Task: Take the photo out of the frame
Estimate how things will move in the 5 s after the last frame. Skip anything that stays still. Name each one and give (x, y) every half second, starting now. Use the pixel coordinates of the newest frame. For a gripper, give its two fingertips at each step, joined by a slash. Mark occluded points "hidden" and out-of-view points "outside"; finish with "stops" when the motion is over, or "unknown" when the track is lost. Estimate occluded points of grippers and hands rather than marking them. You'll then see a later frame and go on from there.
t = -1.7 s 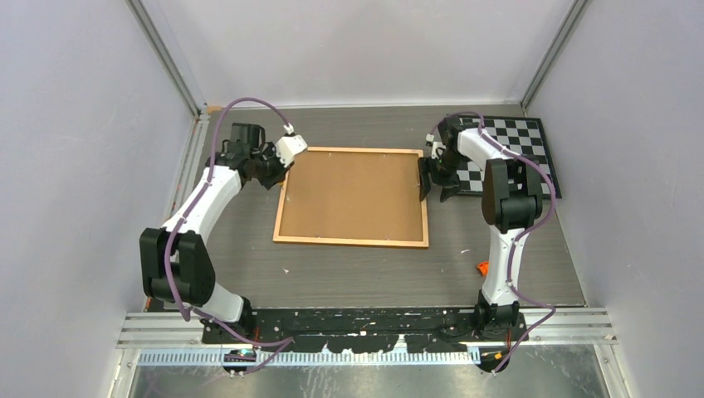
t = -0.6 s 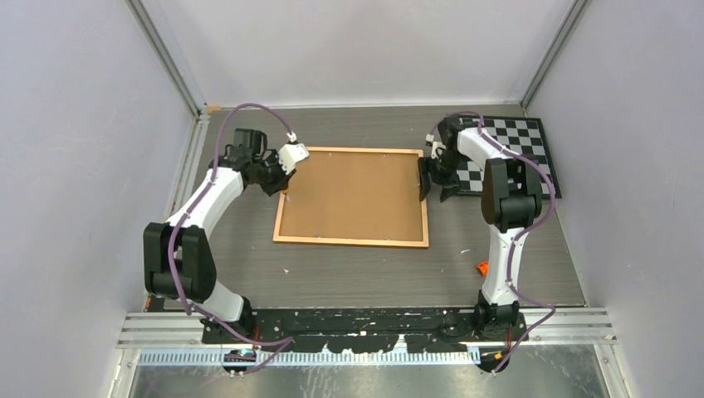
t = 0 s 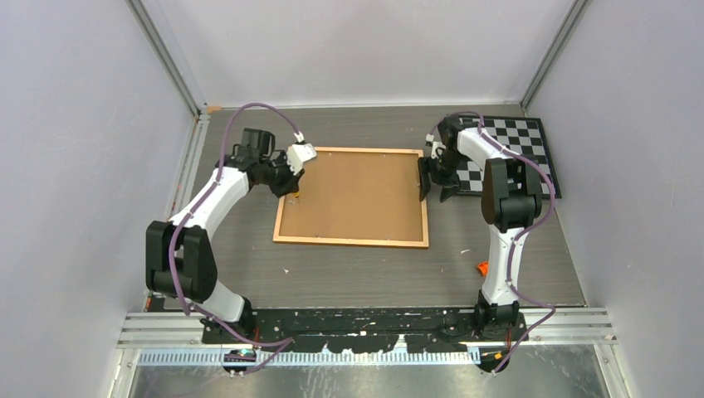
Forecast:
wooden picture frame: (353, 196) (353, 196) (353, 196) (348, 200) (340, 207) (331, 214) (331, 214) (331, 214) (342, 209) (365, 200) (365, 200)
orange-handled screwdriver: (295, 194) (298, 165) (291, 155) (281, 157) (273, 163) (264, 168) (265, 168) (266, 169) (271, 173) (290, 184) (310, 199)
robot's left gripper: (297, 185)/(298, 188) (297, 151)/(300, 152) (290, 147)/(293, 148) (279, 147)/(282, 148) (272, 155)/(276, 156) (260, 160)/(264, 161) (260, 160)/(264, 161) (261, 162)/(265, 162) (263, 162)/(267, 162) (285, 170)/(288, 172) (312, 192)/(314, 194)
robot's right gripper: (421, 200)/(441, 201) (419, 192)/(438, 191) (416, 195)/(436, 195) (425, 202)/(426, 202) (425, 171)/(427, 170) (370, 159)/(381, 145) (396, 172)/(419, 167) (392, 191)/(411, 193) (410, 177)/(415, 178) (401, 154)/(419, 154) (404, 177)/(424, 179)

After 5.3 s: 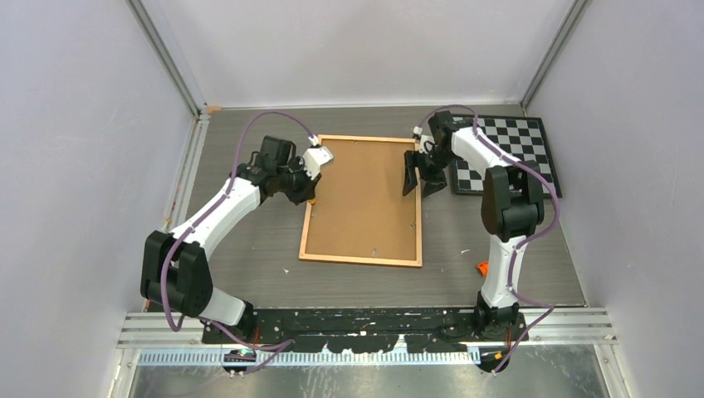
orange-handled screwdriver: (310, 199) (310, 202) (309, 204) (309, 210) (314, 215) (319, 216) (316, 216) (320, 208) (330, 196) (344, 181) (349, 179)
robot's left gripper: (312, 192)/(314, 195) (312, 193)/(314, 196) (310, 199)/(312, 202) (312, 202)/(313, 205) (320, 207)/(322, 210) (322, 207)/(324, 211) (316, 207)/(318, 211) (319, 199)/(321, 202) (330, 178)/(333, 181) (339, 170)/(342, 171) (341, 168)/(345, 168)
robot's right gripper: (404, 195)/(422, 196) (406, 208)/(422, 210) (407, 212)/(422, 214) (406, 211)/(421, 214) (405, 212)/(420, 214) (405, 212)/(420, 214) (405, 212)/(420, 214) (404, 212)/(420, 214) (383, 189)/(396, 185) (357, 194)/(366, 184) (353, 192)/(354, 191)

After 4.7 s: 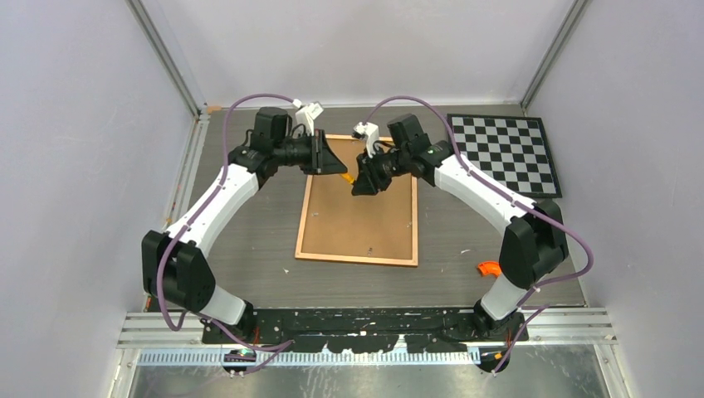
orange-handled screwdriver: (348, 178) (349, 180) (351, 181) (352, 181) (352, 179) (351, 179) (351, 180) (350, 183) (334, 175) (315, 157) hidden
robot's left gripper: (344, 168)/(346, 168) (342, 171)/(349, 171) (345, 179)/(351, 178) (345, 181)/(351, 180) (342, 180)/(350, 177) (339, 177)/(349, 174) (345, 178)/(349, 177) (344, 180)/(350, 178) (337, 175)/(340, 174) (310, 144)/(313, 145) (313, 148)/(316, 150)
robot's right gripper: (354, 192)/(357, 188) (355, 192)/(355, 191) (356, 191)/(356, 190) (358, 190)/(358, 189) (360, 189)/(360, 188) (360, 190)/(360, 189) (359, 191)/(359, 190) (357, 191)/(357, 190) (360, 200)/(370, 182) (401, 175)/(423, 170) (407, 186)/(427, 187)

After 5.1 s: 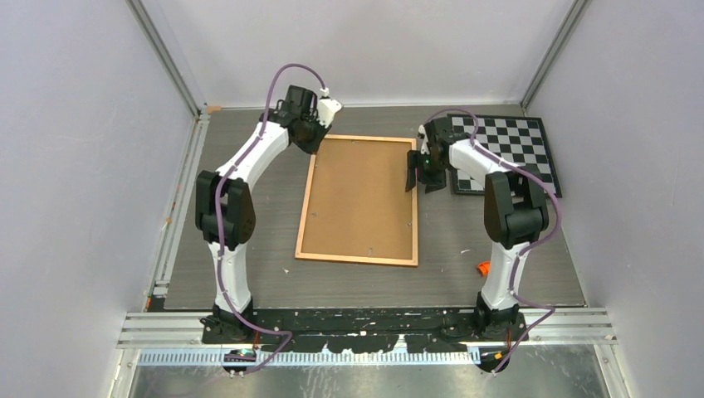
robot's left gripper: (313, 146)/(316, 148) (313, 152)/(316, 155) (310, 163)/(313, 166) (304, 166)/(307, 169) (307, 159)/(310, 162) (307, 164)/(310, 167) (310, 156)/(313, 159) stops
robot's right gripper: (407, 190)/(425, 191) (407, 190)/(411, 190) (406, 197)/(411, 197) stops

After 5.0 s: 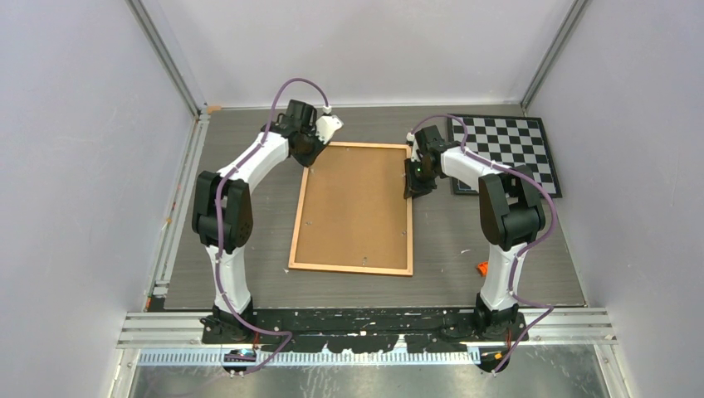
wooden picture frame: (355, 208) (355, 209) (356, 211) (359, 209) (370, 204) (355, 220) (371, 215) (347, 224) stops
orange-handled screwdriver: hidden hidden (316, 173) (316, 172) (307, 170) (298, 170) (281, 169) (281, 181) (283, 181) (283, 181) hidden
robot's left gripper: (311, 159)/(314, 162) (312, 161)/(315, 164) (321, 170)/(323, 174) (315, 165)/(317, 168) (304, 165)/(307, 167) (299, 164)/(302, 166) (277, 163)/(281, 164) (278, 176)/(281, 177) (278, 176)/(282, 177) (279, 175)/(282, 176) (277, 183)/(280, 184)
robot's right gripper: (406, 198)/(411, 197) (407, 198)/(411, 198) (407, 200)/(412, 200) (411, 196)/(416, 196) (414, 181)/(420, 181) (397, 180)/(400, 179) (392, 173)/(395, 170) (360, 175)/(362, 171) (404, 154)/(421, 152) (414, 205)/(432, 207) (419, 207)/(427, 209)

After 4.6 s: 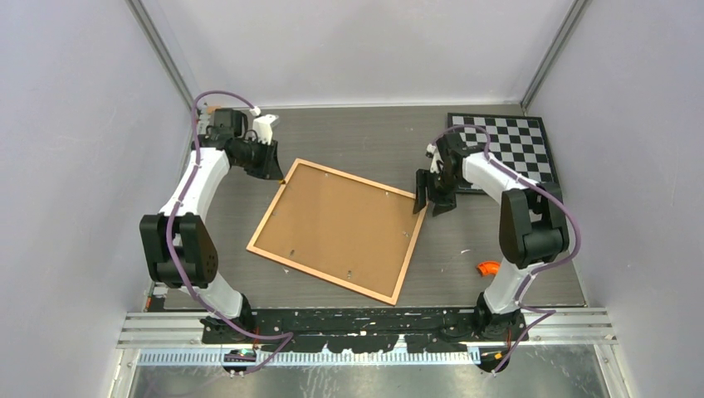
wooden picture frame: (342, 228) (345, 223) (349, 218) stops
orange-handled screwdriver: (283, 181) hidden hidden hidden hidden hidden hidden hidden (292, 207) (285, 210) (284, 203)
robot's left gripper: (278, 175)/(282, 176) (276, 187)/(280, 188) (279, 197)/(282, 200) (283, 191)/(286, 195) (282, 193)/(284, 197) (284, 198)/(286, 202) (286, 198)/(288, 202) (287, 198)/(290, 201) (289, 200)/(293, 201) (282, 203)/(286, 204) (281, 196)/(285, 198)
robot's right gripper: (415, 212)/(432, 214) (423, 197)/(427, 198) (427, 188)/(431, 189) stops

